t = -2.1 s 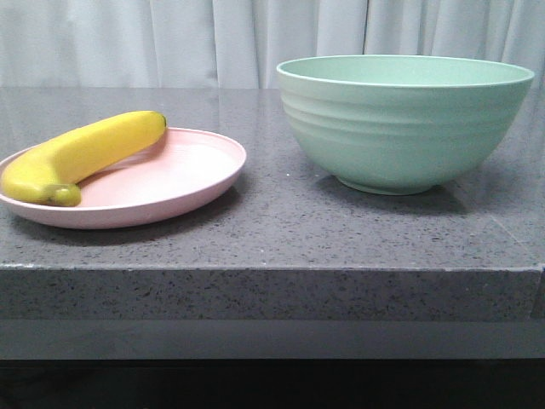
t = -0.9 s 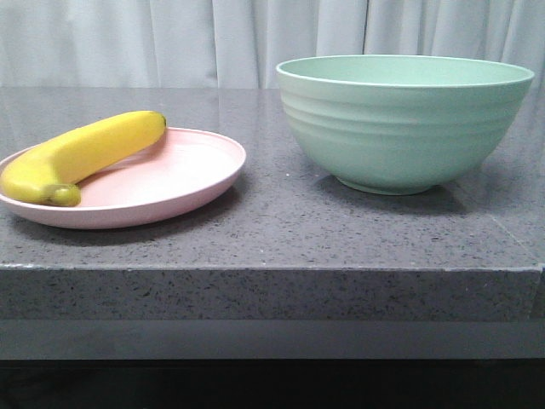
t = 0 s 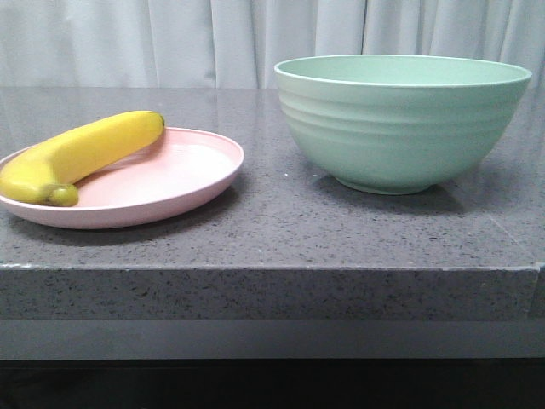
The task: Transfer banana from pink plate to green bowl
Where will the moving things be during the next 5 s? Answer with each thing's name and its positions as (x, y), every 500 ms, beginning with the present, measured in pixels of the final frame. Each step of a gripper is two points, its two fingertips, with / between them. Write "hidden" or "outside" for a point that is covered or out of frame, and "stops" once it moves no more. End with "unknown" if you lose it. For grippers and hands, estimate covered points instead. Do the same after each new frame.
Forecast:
yellow banana: (81, 155) (81, 155) (81, 155) (81, 155) (82, 156) (88, 152) (106, 95) (152, 3) (199, 3) (201, 4) (208, 12)
left black gripper: outside outside outside outside (124, 165)/(44, 151) (114, 159)/(58, 146) (125, 120)/(68, 107) outside outside outside outside

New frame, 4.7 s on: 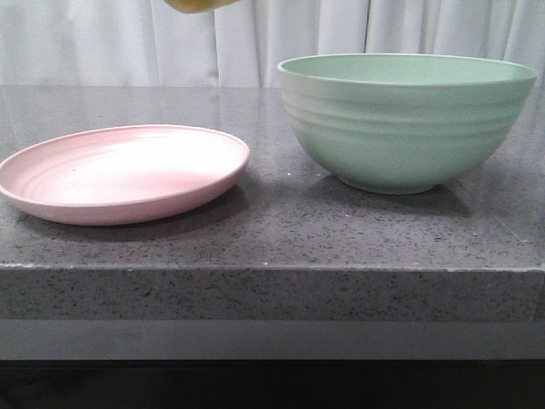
yellow banana: (201, 4) (213, 18) (224, 33) (290, 54) (371, 78) (366, 88) (361, 95) stops

